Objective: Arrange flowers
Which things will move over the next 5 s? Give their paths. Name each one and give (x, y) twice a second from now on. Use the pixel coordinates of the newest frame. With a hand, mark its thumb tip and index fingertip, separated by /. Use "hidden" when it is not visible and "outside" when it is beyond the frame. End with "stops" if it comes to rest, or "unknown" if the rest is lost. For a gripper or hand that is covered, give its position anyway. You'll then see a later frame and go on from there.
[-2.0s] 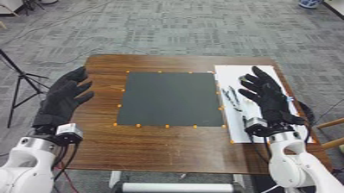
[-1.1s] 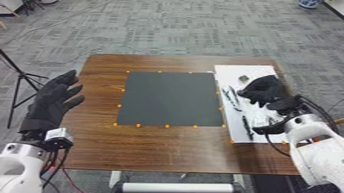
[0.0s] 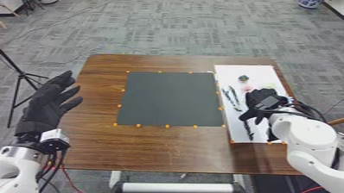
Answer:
single dark green stem: (248, 128) (248, 128) hidden hidden hidden hidden hidden hidden hidden (141, 113) (141, 113)
left robot hand: (58, 87)/(71, 72) (57, 86)/(70, 71) (52, 84)/(66, 69) (47, 82)/(61, 67) (41, 80)/(56, 64) (52, 65)/(67, 51) (69, 50)/(85, 37) (81, 49)/(98, 36) (89, 50)/(105, 37) (91, 50)/(107, 36) (83, 52)/(99, 38)
right robot hand: (240, 118)/(256, 123) (244, 130)/(261, 133) (239, 125)/(251, 128) (234, 119)/(242, 124) (229, 114)/(232, 120) (183, 93)/(187, 98) (142, 100)/(146, 106) (136, 110)/(140, 116) (133, 112)/(138, 118) (133, 113)/(139, 121) (148, 104)/(158, 113)

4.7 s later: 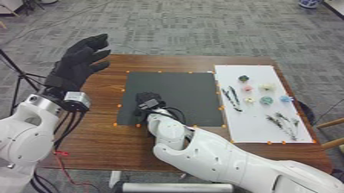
branched leafy green sprig: (283, 125) hidden hidden hidden (283, 125) (283, 125) (284, 124) (275, 117) (234, 89) (204, 91) (178, 102)
left robot hand: (90, 49)/(106, 35) (78, 54)/(95, 40) (66, 59)/(83, 45) (55, 64)/(72, 49) (52, 67)/(69, 52) (51, 69)/(68, 53) (50, 70)/(67, 54) (41, 68)/(58, 52) (37, 68)/(54, 51) (44, 63)/(62, 47) (53, 57)/(71, 42)
right robot hand: (134, 113)/(141, 122) (158, 98)/(170, 107) (182, 82)/(198, 92) (226, 77)/(244, 87) (276, 108)/(291, 117) (281, 125)/(294, 135) (283, 130)/(290, 139) (273, 122)/(278, 133) (233, 95)/(239, 106) (201, 97)/(207, 106) (172, 107)/(178, 114)

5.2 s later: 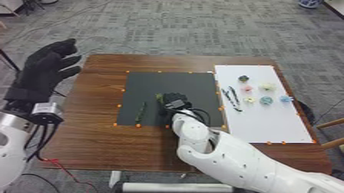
left robot hand: (57, 55)/(75, 40) (55, 45)/(73, 28) (57, 41)/(76, 23) (56, 42)/(74, 24) (55, 42)/(74, 24) (54, 42)/(73, 24) (51, 46)/(70, 28) (49, 56)/(69, 42) (48, 62)/(68, 47) stops
right robot hand: (161, 112)/(166, 117) (161, 113)/(166, 119) (161, 114)/(166, 120) (161, 114)/(167, 120) (161, 114)/(168, 121) (159, 113)/(170, 122) (165, 92)/(180, 104) (227, 84)/(240, 96) (243, 107)/(256, 117) (236, 107)/(247, 115) (231, 105)/(240, 112)

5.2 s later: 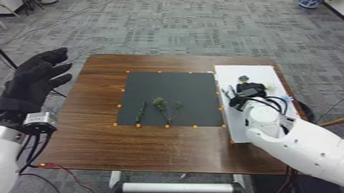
forked dark green stem: (232, 99) (231, 100) (216, 103) (199, 108) (192, 111) stops
left robot hand: (48, 64)/(67, 50) (48, 64)/(67, 50) (49, 65)/(67, 50) (49, 65)/(68, 51) (49, 66)/(67, 51) (49, 66)/(67, 52) (49, 67)/(67, 53) (47, 69)/(65, 54) (41, 73)/(58, 58) (39, 74)/(56, 59) (38, 72)/(55, 58)
right robot hand: (230, 104)/(238, 110) (226, 106)/(232, 113) (215, 108)/(220, 115) (200, 110)/(205, 117) (192, 114)/(197, 122) (191, 114)/(197, 124) (192, 108)/(202, 121) (219, 93)/(232, 104) (257, 92)/(266, 103) (245, 97)/(254, 108) (241, 97)/(250, 107)

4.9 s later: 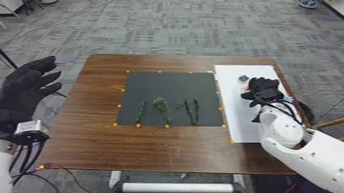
small white flower: (246, 93) (246, 93) (246, 93) (246, 93) hidden (200, 77) (143, 86) (120, 102) (114, 106) hidden hidden
left robot hand: (38, 72)/(55, 58) (38, 71)/(55, 57) (39, 71)/(56, 57) (39, 71)/(57, 56) (39, 70)/(56, 55) (46, 64)/(63, 50) (61, 42)/(78, 26) (74, 37)/(91, 17) (87, 39)/(103, 17) (93, 38)/(110, 18) (91, 37)/(107, 17)
right robot hand: (241, 96)/(250, 106) (240, 102)/(248, 112) (240, 99)/(248, 108) (239, 96)/(245, 105) (239, 95)/(242, 103) (209, 83)/(210, 78) (145, 90)/(141, 80) (120, 107)/(114, 95) (116, 113)/(110, 101) (117, 117)/(111, 104) (119, 117)/(113, 104)

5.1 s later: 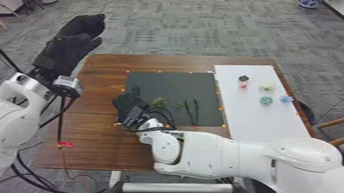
small white flower: hidden hidden (119, 122) (121, 121) (122, 120) (124, 118) (126, 117) stops
left robot hand: (88, 36)/(104, 16) (74, 42)/(89, 21) (76, 43)/(92, 24) (76, 42)/(92, 25) (75, 40)/(92, 27) (74, 39)/(91, 28) (71, 41)/(89, 30) (68, 43)/(87, 32) stops
right robot hand: (119, 116)/(114, 103) (97, 107)/(117, 121) (103, 117)/(116, 129) (109, 117)/(119, 128) (116, 116)/(121, 127) (120, 114)/(124, 125) (132, 109)/(136, 117) (145, 105)/(149, 107) (156, 102)/(160, 104) (153, 103)/(157, 106) (150, 105)/(154, 107)

